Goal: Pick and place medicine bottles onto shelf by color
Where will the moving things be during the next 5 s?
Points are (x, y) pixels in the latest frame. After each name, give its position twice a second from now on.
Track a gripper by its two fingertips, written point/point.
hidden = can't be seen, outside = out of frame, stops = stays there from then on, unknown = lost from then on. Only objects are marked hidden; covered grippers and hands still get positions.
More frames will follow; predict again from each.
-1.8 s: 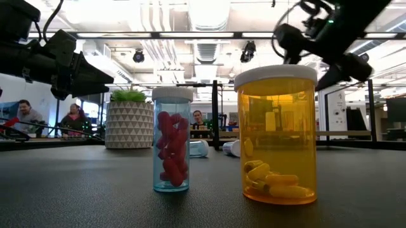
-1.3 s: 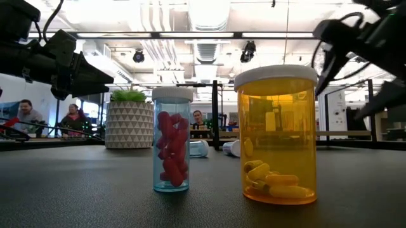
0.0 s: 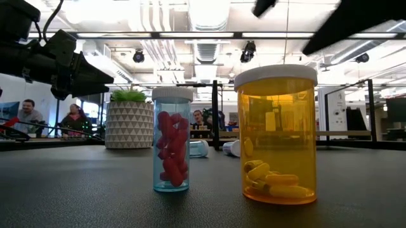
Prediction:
blue bottle with red pills: (172, 139) (172, 139) (172, 139) (172, 139) (172, 139) (171, 137) (167, 134) (189, 115) (216, 91) (240, 96) (259, 106)
right gripper: (304, 53)/(256, 16) (259, 54)/(241, 7) (213, 53)/(213, 0) (181, 85)/(164, 46) (187, 108)/(174, 84) (182, 114)/(176, 104) (178, 110)/(169, 102) (198, 95)/(190, 88) (224, 76)/(217, 72) (246, 85)/(239, 82) (260, 100)/(254, 99)

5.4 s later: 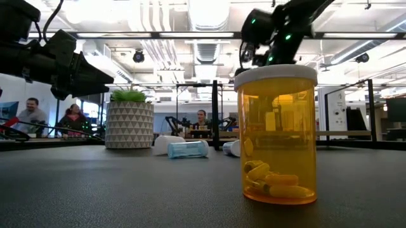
right gripper: (257, 110)/(250, 109) (255, 122)/(247, 122) (257, 124)/(246, 124) (261, 117)/(245, 116) (266, 111)/(245, 109) (274, 106)/(249, 102) (281, 105)/(258, 98) (284, 105)/(266, 97) (280, 113)/(269, 102) (282, 113)/(258, 104) (290, 113)/(253, 103)

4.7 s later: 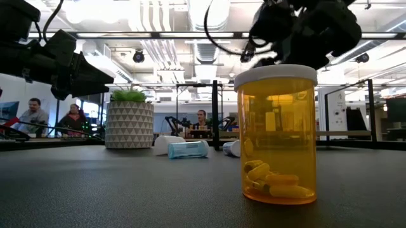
small white-capped bottle with red pills: (235, 148) (235, 148) (235, 148) (235, 148) (235, 148) (235, 148) (233, 142) (226, 111) (227, 76) (238, 83) (246, 96)
right gripper: (284, 111)/(251, 104) (294, 114)/(255, 103) (280, 127)/(237, 115) (267, 125)/(226, 115) (256, 148)/(219, 147) (249, 148)/(224, 147) (243, 142)/(227, 141) (238, 108)/(222, 108) (235, 72)/(219, 73) (242, 78)/(231, 78) (249, 90)/(240, 89)

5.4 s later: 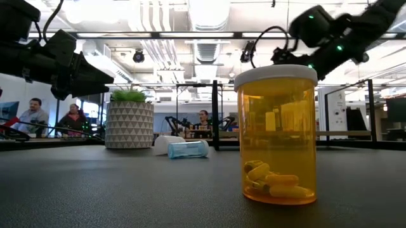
small white-capped bottle with red pills: (252, 106) (257, 122) (260, 136) (262, 141) (262, 142) (262, 143) (262, 147) stops
right gripper: (255, 101)/(247, 100) (260, 119)/(251, 118) (264, 134)/(255, 133) (267, 140)/(256, 139) (268, 140)/(254, 139) (269, 141)/(253, 139) (270, 139)/(249, 136) (267, 138)/(246, 132) (261, 133)/(244, 127) (266, 149)/(248, 145) (261, 149)/(252, 147)

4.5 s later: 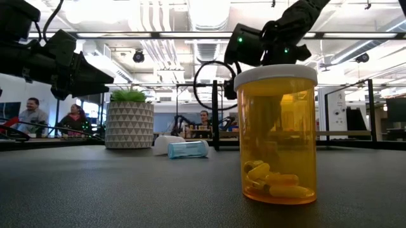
small white-capped bottle with red pills: (262, 147) (262, 147) (256, 128) (253, 113) hidden hidden hidden hidden hidden (239, 85) (241, 74)
left gripper: (114, 80)/(109, 89) (114, 80)/(109, 89) (114, 80)/(109, 89) (114, 80)/(109, 89) (114, 80)/(109, 89) (114, 80)/(109, 89) (114, 80)/(109, 89) (114, 80)/(109, 89) (114, 80)/(109, 89) (114, 80)/(109, 89) (113, 64)/(112, 77)
right gripper: (266, 149)/(248, 145) (261, 149)/(252, 147) (259, 129)/(250, 126) (256, 112)/(248, 110) (257, 112)/(249, 111) (258, 118)/(251, 117) (256, 120)/(249, 119) (254, 120)/(247, 119) (249, 114)/(241, 113) (235, 80)/(226, 78) (234, 63)/(226, 60)

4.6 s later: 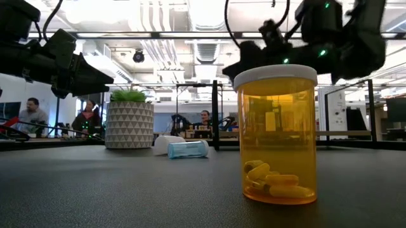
small white-capped bottle with red pills: (239, 85) (242, 71) (245, 58) (248, 35) (243, 17) (242, 8) (243, 6) (244, 2) (245, 2) (246, 3) (247, 9)
left gripper: (114, 80)/(109, 89) (113, 60)/(113, 74) (111, 40)/(116, 59) (118, 25)/(125, 47) (165, 30)/(166, 50) (217, 22)/(212, 39) (243, 2)/(240, 16) (246, 0)/(245, 10) (248, 0)/(246, 9) (248, 1)/(247, 8) (250, 7)/(248, 14)
right gripper: (232, 73)/(223, 71) (235, 61)/(227, 58) (237, 48)/(230, 44) (239, 25)/(233, 21) (235, 7)/(230, 5) (235, 0)/(230, 0) (237, 0)/(231, 0) outside outside outside outside

